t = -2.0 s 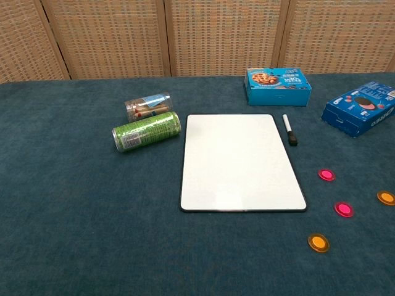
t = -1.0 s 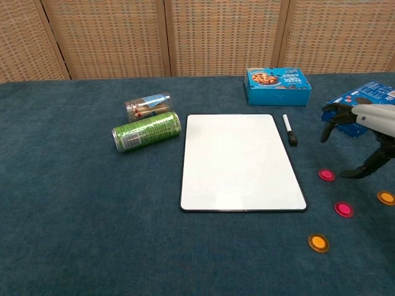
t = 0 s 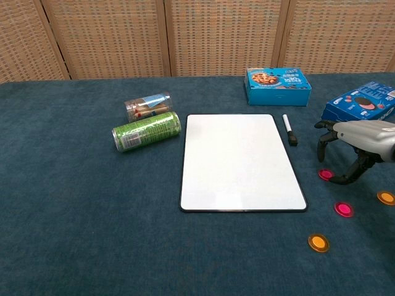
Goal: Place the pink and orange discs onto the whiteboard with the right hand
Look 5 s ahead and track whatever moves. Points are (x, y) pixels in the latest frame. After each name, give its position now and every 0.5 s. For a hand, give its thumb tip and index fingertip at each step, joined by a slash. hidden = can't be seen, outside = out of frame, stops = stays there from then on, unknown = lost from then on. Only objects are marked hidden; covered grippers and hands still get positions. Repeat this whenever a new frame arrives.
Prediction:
pink disc: (327, 175) (327, 175) (325, 176) (299, 159) (240, 154) (217, 160) stops
right robot hand: (330, 179)/(321, 160) (330, 183)/(322, 166) (328, 184)/(324, 170) (303, 167)/(299, 153) (243, 161)/(240, 148) (227, 160)/(213, 118) (301, 166)/(287, 139) (380, 192)/(365, 170) (383, 202)/(370, 180) (383, 205)/(370, 184) (386, 207)/(374, 188)

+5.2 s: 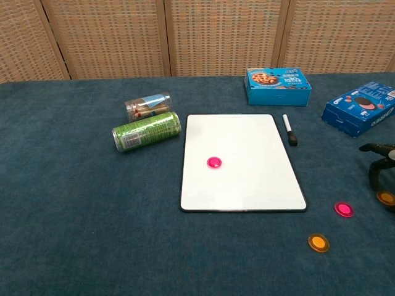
orange disc: (386, 198) (387, 199) (376, 192) (288, 141) (251, 157) stops
right robot hand: (387, 207)/(375, 189) (388, 208)/(381, 192) (378, 202)/(370, 184) (289, 150)/(283, 134) (258, 154)/(243, 125) (304, 173)/(286, 147) (337, 200)/(322, 178) (341, 213)/(327, 191) (341, 219)/(328, 197) (344, 219)/(333, 200) (345, 219)/(335, 201)

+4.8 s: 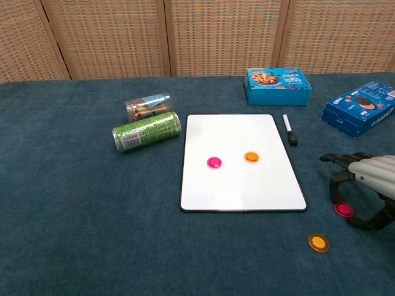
pink disc: (344, 209) (340, 209) (293, 175) (250, 170) (237, 183) stops
right robot hand: (346, 220)/(336, 202) (342, 219)/(334, 200) (295, 186)/(289, 169) (250, 179)/(247, 163) (243, 182)/(229, 154) (299, 209)/(278, 178) (326, 242)/(304, 213) (321, 252)/(301, 224) (320, 253)/(301, 227) (322, 252)/(303, 229) (324, 255)/(307, 233)

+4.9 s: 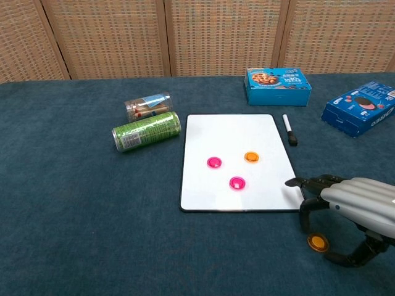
orange disc: (318, 242) (318, 242) (318, 242) (309, 228) (277, 175) (269, 165) (274, 168) (281, 169) (283, 170) (283, 172) (283, 173)
right robot hand: (325, 255)/(307, 232) (323, 256)/(308, 234) (322, 254)/(310, 235) (312, 240)/(301, 220) (277, 185)/(270, 169) (269, 174)/(263, 160) (272, 177)/(268, 164) (280, 178)/(276, 165) (282, 179)/(277, 166) (284, 180)/(277, 166) (284, 165)/(275, 148)

